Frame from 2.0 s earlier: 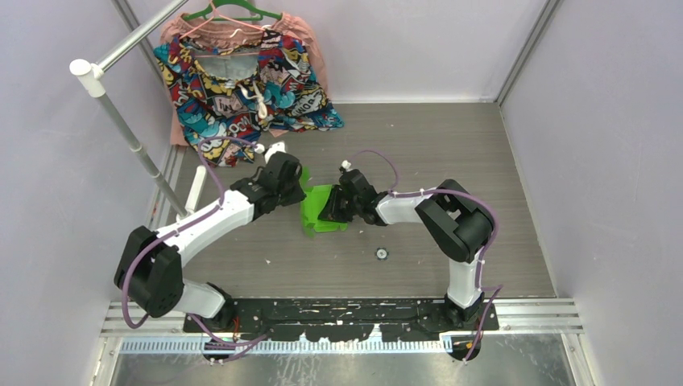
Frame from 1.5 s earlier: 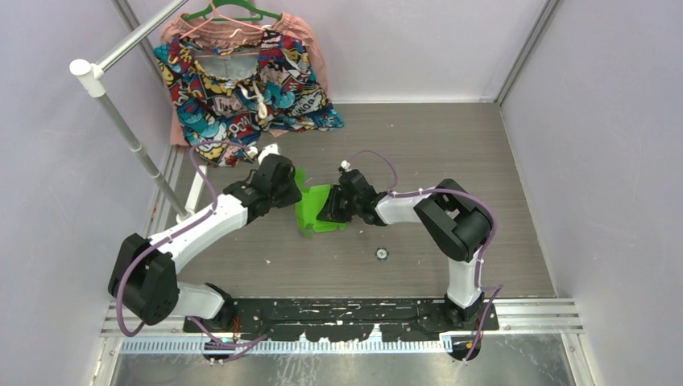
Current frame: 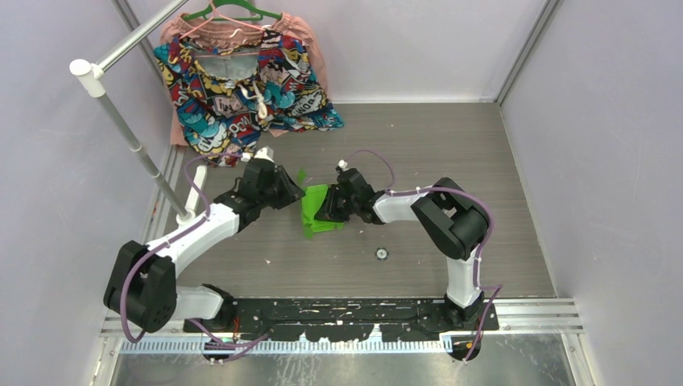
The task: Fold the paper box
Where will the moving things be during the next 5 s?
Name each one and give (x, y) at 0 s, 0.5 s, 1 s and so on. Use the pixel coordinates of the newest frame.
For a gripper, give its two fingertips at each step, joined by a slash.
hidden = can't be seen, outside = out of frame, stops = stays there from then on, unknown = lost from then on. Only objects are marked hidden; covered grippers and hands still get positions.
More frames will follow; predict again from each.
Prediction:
green paper box: (322, 207) (322, 207) (319, 207) (319, 208) (328, 214) (334, 217) (333, 215) (336, 215) (344, 217) (349, 218) (351, 218)
robot's left gripper: (298, 195)/(303, 192) (304, 193)/(308, 190) (308, 195)/(311, 194) (303, 197)/(306, 196) (299, 207)/(301, 205) (301, 208)/(303, 207) (317, 209)/(320, 208) (318, 206)/(320, 205) (321, 211)/(323, 210) stops
robot's right gripper: (317, 219)/(320, 220) (316, 219)/(318, 220) (316, 220)/(317, 220) (316, 219)/(319, 220) (326, 224)/(333, 225) (337, 230)/(344, 230) (326, 225)/(328, 226) (320, 221)/(326, 223) (333, 229)/(345, 231) (334, 216)/(347, 217) (329, 193)/(343, 195)

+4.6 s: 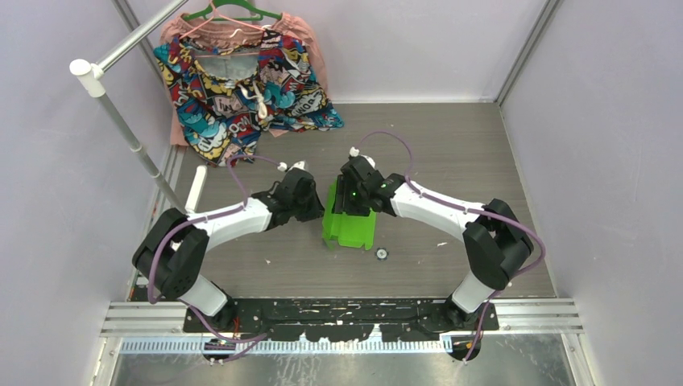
green paper box: (350, 218) (351, 219) (352, 220) (352, 220) (356, 222) (363, 223) (369, 224) (365, 224) (360, 225) stops
robot's left gripper: (323, 213)/(325, 212) (325, 213)/(327, 212) (325, 213)/(327, 212) (325, 211)/(327, 210) (325, 210)/(327, 209) (325, 209)/(327, 208) (325, 208)/(327, 207) (322, 208)/(324, 207) (317, 218)/(319, 218) (318, 224)/(320, 223) (323, 232)/(326, 232)
robot's right gripper: (334, 211)/(348, 212) (330, 195)/(343, 196) (328, 198)/(341, 199) (325, 201)/(337, 202) (328, 203)/(333, 203) (335, 209)/(335, 209) (344, 208)/(344, 208) (340, 209)/(340, 209) (333, 214)/(333, 214) stops

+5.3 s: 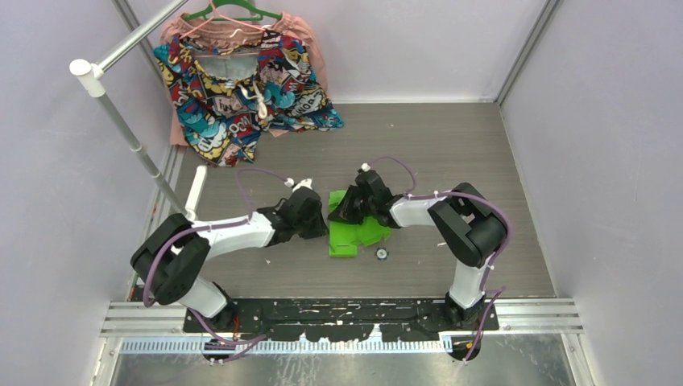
robot's left gripper: (326, 230)/(329, 230) (333, 228)/(335, 228) (335, 227)/(337, 227) (319, 212)/(321, 212) (313, 219)/(316, 219) (302, 224)/(303, 224) (305, 230)/(305, 230) (312, 231)/(313, 231) (319, 227)/(320, 226) (328, 227)/(329, 227) (330, 226)/(330, 226)
robot's right gripper: (329, 218)/(329, 218) (326, 218)/(326, 218) (324, 220)/(326, 220) (326, 221)/(334, 224) (325, 224)/(337, 223) (371, 224)/(384, 223) (381, 225)/(401, 226) (372, 228)/(384, 229) (369, 223)/(375, 223) (366, 224)/(370, 224) (364, 226)/(368, 226)

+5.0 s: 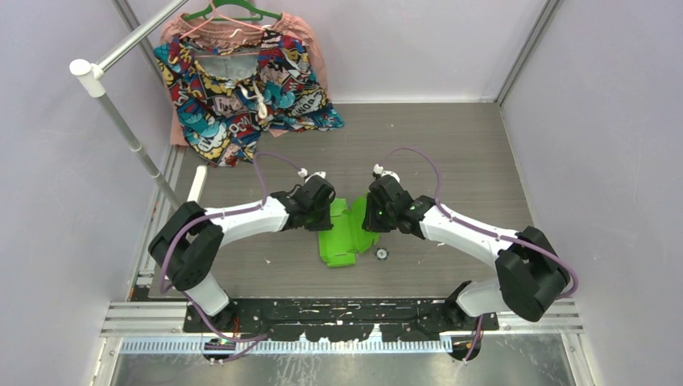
robot's left gripper: (330, 226)/(330, 226) (314, 216)/(326, 214) (304, 238)/(315, 235) (319, 234)/(325, 231) (325, 230)/(327, 230) (332, 229)/(334, 228) (333, 226)/(335, 226) (335, 225)/(336, 225) (336, 225)/(338, 225) (338, 225)/(339, 225) (344, 227)/(346, 227)
robot's right gripper: (364, 226)/(368, 226) (363, 225)/(367, 225) (362, 224)/(366, 224) (361, 225)/(365, 226) (359, 225)/(362, 225) (357, 224)/(360, 224) (354, 223)/(357, 223) (353, 222)/(356, 222) (352, 222)/(355, 222) (348, 222)/(355, 222) (345, 227)/(362, 227)

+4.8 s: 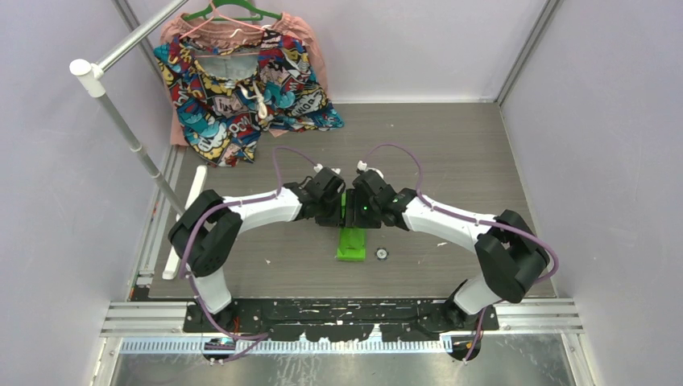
green paper box: (352, 226) (361, 232) (375, 233) (376, 234) (375, 234) (375, 234) (376, 233) (377, 232) (377, 232) (377, 232) (385, 230)
robot's left gripper: (342, 226)/(344, 226) (347, 230)/(348, 230) (347, 229)/(349, 229) (347, 222)/(350, 222) (344, 222)/(346, 222) (332, 211)/(343, 211) (312, 237)/(313, 236) (307, 249)/(312, 248) stops
robot's right gripper: (343, 225)/(358, 225) (349, 223)/(368, 223) (348, 234)/(361, 228) (343, 246)/(354, 237) (344, 260)/(354, 250) (351, 241)/(360, 234) (336, 207)/(350, 201) (330, 234)/(345, 227) (332, 239)/(349, 231) (338, 238)/(355, 230) (349, 233)/(354, 231)

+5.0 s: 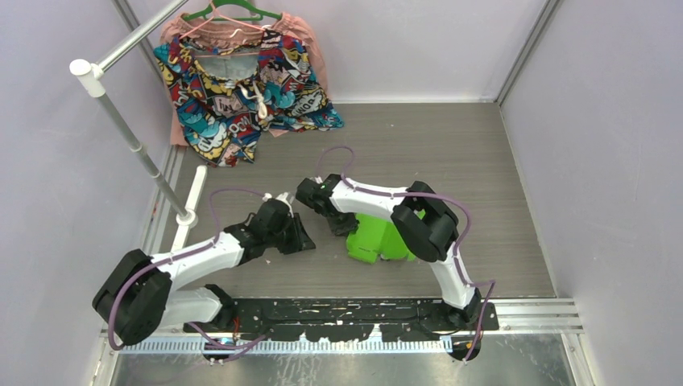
green paper box: (385, 230) (380, 214) (365, 214) (367, 229) (361, 234) (354, 231) (354, 229) (351, 229) (349, 229) (350, 225) (351, 222)
robot's left gripper: (310, 246)/(314, 245) (310, 248)/(317, 245) (303, 245)/(315, 237) (290, 236)/(299, 227) (308, 239)/(312, 234) (313, 225)/(314, 224) (298, 218)/(298, 218) (297, 245)/(297, 245) (301, 233)/(301, 233) (305, 227)/(306, 227) (311, 228)/(311, 228)
robot's right gripper: (350, 233)/(354, 231) (352, 226)/(352, 226) (335, 218)/(335, 218) (340, 220)/(340, 220) (333, 218)/(333, 218) (326, 212)/(326, 212) (328, 207)/(328, 208) (323, 207)/(323, 207) stops

